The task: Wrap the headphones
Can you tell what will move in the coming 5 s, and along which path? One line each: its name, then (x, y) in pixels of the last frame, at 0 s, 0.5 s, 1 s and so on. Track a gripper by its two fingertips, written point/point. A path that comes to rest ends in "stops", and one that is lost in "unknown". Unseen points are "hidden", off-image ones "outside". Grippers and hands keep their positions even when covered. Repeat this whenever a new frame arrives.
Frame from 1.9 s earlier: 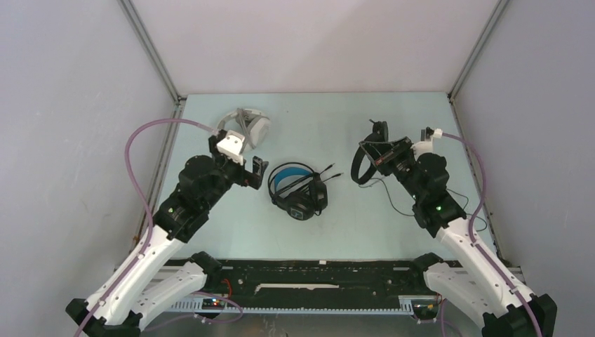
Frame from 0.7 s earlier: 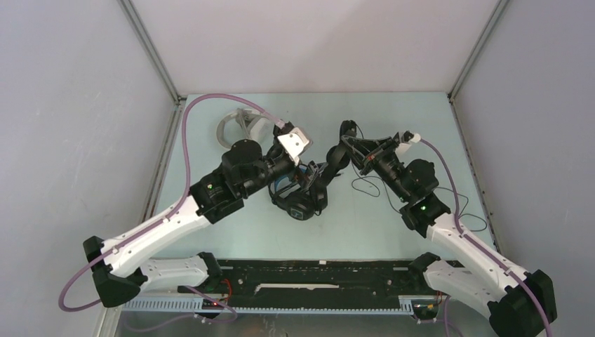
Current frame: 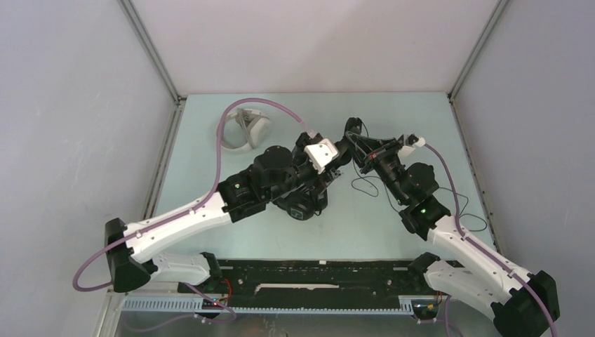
black wired headphones: (340, 149) (335, 147) (329, 130) (325, 134) (325, 135) (325, 132) (320, 131) (320, 131) (331, 130) (342, 144) (339, 172)
robot's left gripper: (323, 148)/(339, 171) (326, 154)/(331, 160) (325, 136)/(330, 141) (327, 137)/(332, 141) (328, 130)/(332, 134) (330, 129)/(334, 132) (324, 127)/(328, 130) (321, 131)/(324, 133) (314, 129)/(326, 138) (271, 119)/(292, 148) (299, 129)/(310, 162)
robot's right gripper: (345, 134)/(345, 134) (347, 136)/(345, 141) (354, 149)/(362, 145) (325, 179)/(332, 160) (304, 180)/(311, 161) (302, 159)/(303, 158) (302, 162)/(302, 161) (303, 150)/(303, 149) (318, 137)/(319, 137) (332, 154)/(332, 153) (332, 175)/(332, 175)

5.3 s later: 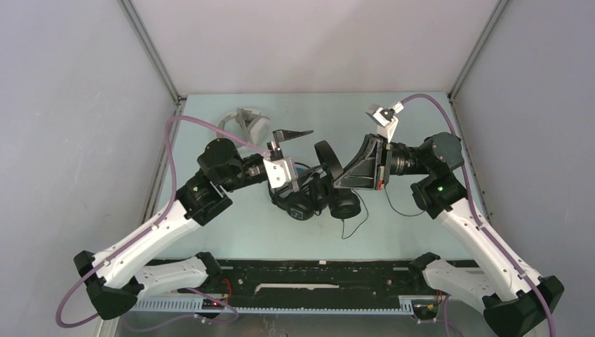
black wired headphones: (337, 182) (334, 185) (330, 186) (320, 157) (307, 132) (287, 115) (285, 118) (284, 120) (283, 122) (281, 126) (280, 133)
robot's left gripper: (315, 134)/(323, 165) (326, 140)/(330, 160) (327, 149)/(327, 149) (306, 132)/(306, 132) (278, 109)/(278, 109) (256, 107)/(256, 107) (256, 110)/(256, 110) (264, 115)/(264, 115) (265, 119)/(265, 119) (251, 123)/(251, 123) (251, 130)/(251, 130)
robot's right gripper: (332, 181)/(332, 180) (329, 185)/(328, 184) (327, 180)/(326, 180) (340, 158)/(344, 146) (343, 148)/(356, 133) (320, 174)/(330, 156) (311, 185)/(319, 172) (320, 185)/(321, 185) (328, 173)/(337, 164) (319, 169)/(331, 143) (294, 180)/(293, 159)

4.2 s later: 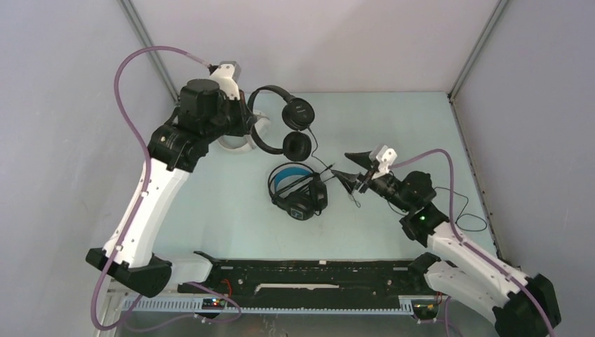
black wired headphones: (282, 122) (281, 129) (280, 136) (281, 137) (282, 136) (283, 134) (284, 133) (282, 134) (278, 133) (282, 126) (288, 125)
robot's left gripper: (256, 118)/(256, 118) (251, 125)/(251, 125) (251, 132)/(251, 132) (252, 133)/(252, 133) (253, 130)/(253, 130) (253, 125)/(253, 125) (255, 123)/(255, 123) (253, 123)/(253, 123) (248, 127)/(248, 127) (254, 119)/(254, 119) (263, 118)/(263, 118)
robot's right gripper: (332, 169)/(343, 155) (310, 174)/(319, 148) (294, 178)/(291, 160) (290, 169)/(286, 156) (288, 168)/(288, 156) (287, 167)/(288, 156) (286, 169)/(289, 156) (298, 188)/(300, 164) (305, 197)/(312, 174) (305, 185)/(317, 168) (312, 189)/(323, 176)

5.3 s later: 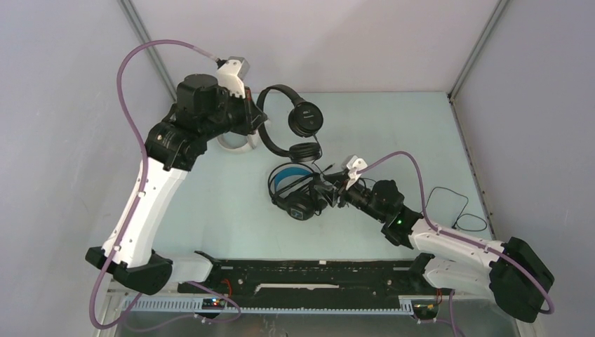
black wired headphones: (290, 124) (295, 135) (303, 163) (309, 188) (307, 179) (302, 162) (300, 153) (300, 148) (304, 137) (313, 125) (316, 115)
robot's left gripper: (266, 116)/(266, 116) (274, 119)/(274, 119) (292, 145)/(292, 145) (302, 178)/(302, 178) (286, 161)/(286, 161) (278, 147)/(278, 147) (272, 142)/(272, 142) (273, 139)/(273, 139) (277, 134)/(277, 134) (286, 122)/(286, 122) (290, 118)/(290, 118)
robot's right gripper: (315, 184)/(322, 176) (330, 176)/(330, 176) (328, 158)/(328, 158) (326, 147)/(326, 147) (329, 136)/(329, 136) (317, 142)/(317, 142) (327, 136)/(327, 136) (318, 137)/(318, 137) (302, 151)/(302, 151) (296, 155)/(298, 153) (309, 171)/(312, 167)

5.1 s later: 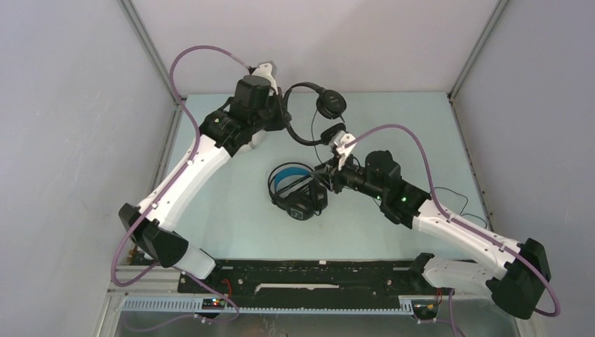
black wired headphones: (316, 114) (318, 111) (318, 111) (316, 114) (314, 116) (307, 114) (291, 106) (281, 103) (276, 102) (279, 111) (287, 132)
robot's left gripper: (290, 117)/(290, 117) (294, 115)/(294, 115) (295, 114)/(295, 114) (296, 117)/(296, 117) (296, 120)/(296, 120) (288, 118)/(288, 118) (270, 110)/(270, 110) (260, 108)/(260, 108) (253, 107)/(253, 107) (257, 111)/(257, 111) (279, 139)/(279, 139)
robot's right gripper: (311, 172)/(314, 168) (315, 177)/(320, 171) (321, 176)/(321, 176) (325, 171)/(325, 171) (312, 182)/(315, 174) (316, 184)/(316, 184) (322, 180)/(322, 180) (320, 186)/(320, 186) (323, 182)/(323, 182) (325, 176)/(325, 176) (332, 149)/(332, 149)

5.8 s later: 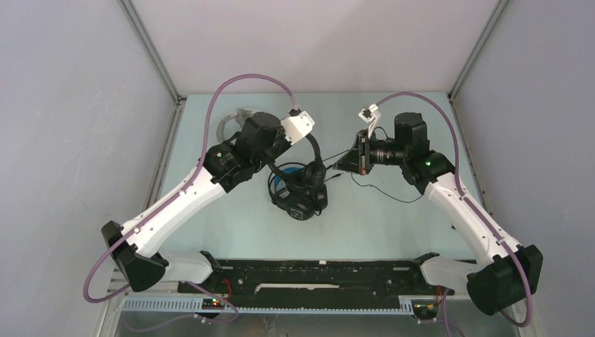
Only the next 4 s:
black wired headphones: (299, 168) (302, 164) (305, 155) (307, 137) (303, 119) (300, 112) stops
robot's left gripper: (278, 136)/(278, 136) (277, 130)/(277, 130) (280, 128)/(280, 128) (280, 122)/(280, 122) (276, 118)/(276, 118) (273, 114)/(273, 114) (277, 116)/(277, 116) stops
robot's right gripper: (334, 165)/(334, 165) (327, 159)/(327, 159) (312, 157)/(312, 157) (304, 159)/(304, 158) (298, 168)/(298, 168) (298, 174)/(298, 174) (288, 160)/(288, 160) (274, 173)/(274, 173) (280, 176)/(280, 175)

